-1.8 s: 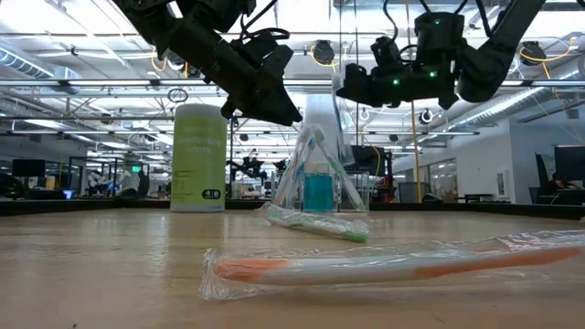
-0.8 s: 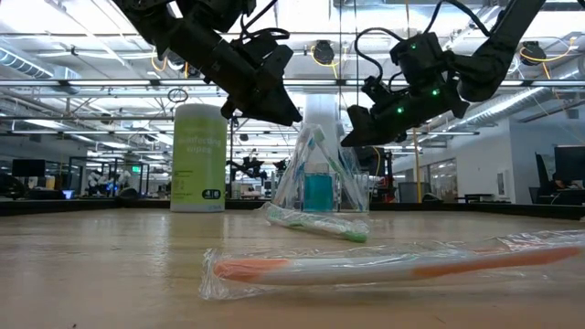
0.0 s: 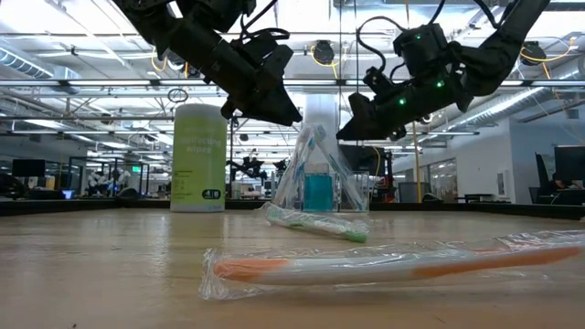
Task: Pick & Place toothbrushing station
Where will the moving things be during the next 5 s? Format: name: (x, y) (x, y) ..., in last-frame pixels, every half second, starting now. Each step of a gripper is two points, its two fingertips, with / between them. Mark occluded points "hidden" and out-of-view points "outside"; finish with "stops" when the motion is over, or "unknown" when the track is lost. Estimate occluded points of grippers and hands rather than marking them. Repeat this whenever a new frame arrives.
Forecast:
robot's left gripper: (291, 121)/(299, 118) (294, 122)/(301, 117) (297, 121)/(303, 116) (297, 121)/(303, 116) (297, 121)/(303, 115) (294, 122)/(292, 117) (288, 141)/(284, 138) (268, 185)/(266, 184) (267, 220)/(265, 221) (288, 203)/(284, 205) (299, 191)/(297, 194)
robot's right gripper: (337, 136)/(343, 137) (332, 144)/(336, 147) (335, 148)/(338, 152) stops

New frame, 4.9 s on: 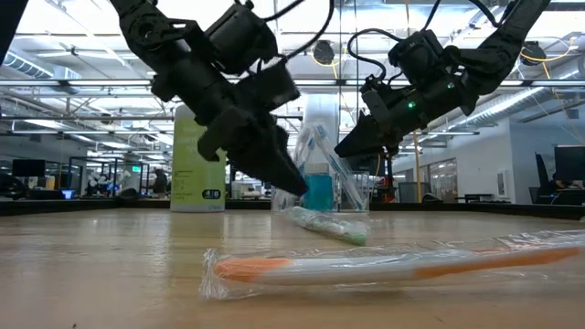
wrapped green toothbrush: (327, 225) (327, 225) (328, 225) (333, 226) (333, 226) (337, 227) (356, 227) (365, 220) (357, 183) (346, 138) (345, 157)
robot's left gripper: (304, 188)/(300, 190) (296, 194)/(293, 193) (287, 205)/(284, 205) (288, 204)/(285, 204) (298, 196)/(290, 197) (305, 208)/(296, 211) (301, 231)/(291, 234) (307, 220)/(304, 221) (301, 152)/(300, 153) (306, 130)/(305, 132) (316, 109)/(316, 113)
robot's right gripper: (336, 151)/(339, 155) (336, 151)/(339, 155) (336, 151)/(339, 155) (336, 151)/(339, 155) (336, 151)/(339, 155) (336, 151)/(339, 154) (336, 151)/(339, 155) (334, 148)/(338, 152) (326, 124)/(326, 131) (325, 126)/(325, 133) (322, 128)/(323, 136)

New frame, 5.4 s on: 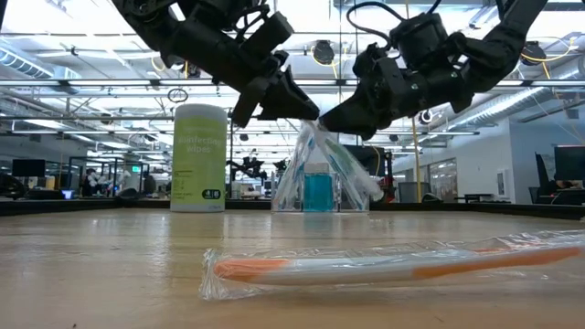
wrapped green toothbrush: (343, 158) (336, 156) (329, 155) (322, 153) (314, 152) (305, 152) (302, 154) (325, 124) (328, 124) stops
robot's left gripper: (316, 111)/(315, 114) (324, 94)/(324, 97) (324, 94)/(324, 98) (323, 95)/(323, 98) (331, 80)/(331, 83) (326, 92)/(325, 95) (321, 95)/(322, 97) (333, 60)/(335, 60) (334, 56)/(336, 56) (331, 64)/(333, 65) (330, 67)/(332, 68)
robot's right gripper: (320, 121)/(319, 126) (320, 121)/(319, 126) (319, 119)/(318, 123) (320, 119)/(319, 127) (316, 106)/(312, 112) (317, 112)/(314, 118) (314, 113)/(314, 120) (311, 99)/(311, 107) (311, 101)/(311, 105) (312, 105)/(311, 106) (312, 107)/(312, 108)

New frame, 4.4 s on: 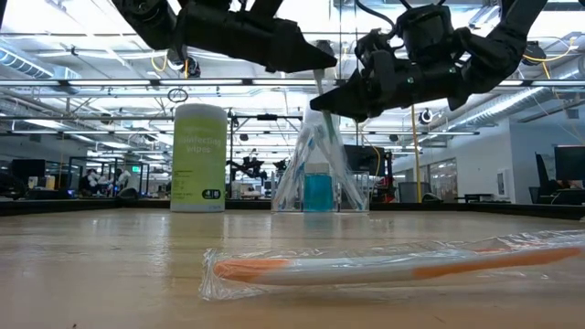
wrapped green toothbrush: (330, 124) (330, 126) (331, 127) (331, 125) (329, 120) (330, 110) (331, 101) (329, 92) (328, 87) stops
robot's left gripper: (332, 60)/(334, 60) (330, 67)/(332, 68) (328, 62)/(333, 66) (299, 43)/(311, 50) (266, 54)/(270, 54) (316, 97)/(321, 92) (322, 97)/(330, 90) (326, 85)/(334, 75) (330, 81)/(335, 74) (330, 83)/(335, 77) (330, 96)/(337, 85)
robot's right gripper: (311, 104)/(311, 104) (312, 107)/(312, 107) (313, 109)/(312, 109) (313, 110)/(313, 111) (312, 105)/(312, 106) (309, 81)/(309, 83) (308, 80)/(308, 82) (308, 72)/(308, 74) (308, 64)/(308, 66) (308, 64)/(308, 67) (308, 58)/(308, 60)

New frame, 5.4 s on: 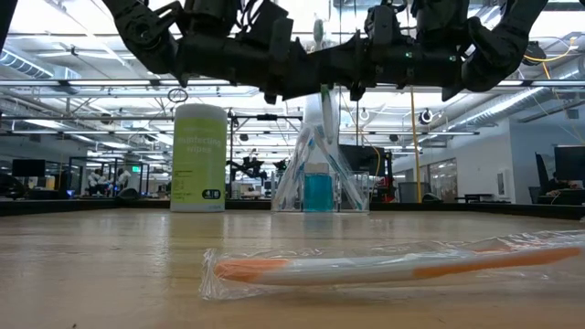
wrapped green toothbrush: (324, 80) (324, 80) (311, 83) (294, 87) (283, 91) (284, 101) (285, 125) (282, 137) (280, 149) (280, 156) (282, 158)
robot's left gripper: (332, 83)/(337, 76) (331, 87)/(332, 86) (327, 87)/(327, 87) (301, 86)/(302, 85) (281, 97)/(283, 97) (290, 111)/(292, 110) (291, 127)/(293, 127) (287, 136)/(289, 136) (288, 147)/(290, 146) (281, 157)/(286, 156) (287, 134)/(296, 133)
robot's right gripper: (308, 58)/(308, 60) (308, 61)/(308, 64) (308, 67)/(308, 75) (312, 91)/(314, 97) (315, 103)/(318, 108) (321, 124)/(325, 129) (344, 166)/(349, 170) (358, 183)/(363, 186) stops

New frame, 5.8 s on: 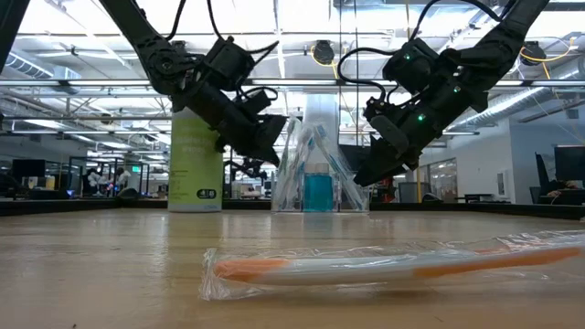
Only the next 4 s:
robot's left gripper: (279, 159)/(279, 159) (284, 152)/(287, 152) (285, 121)/(290, 119) (291, 114)/(294, 113) (290, 115)/(294, 114) (290, 114)/(294, 114) (287, 117)/(291, 117) stops
robot's right gripper: (356, 181)/(362, 184) (350, 175)/(356, 178) (324, 120)/(324, 129) (331, 13)/(322, 33) (567, 98)/(572, 115) outside outside outside (538, 203)/(540, 203)

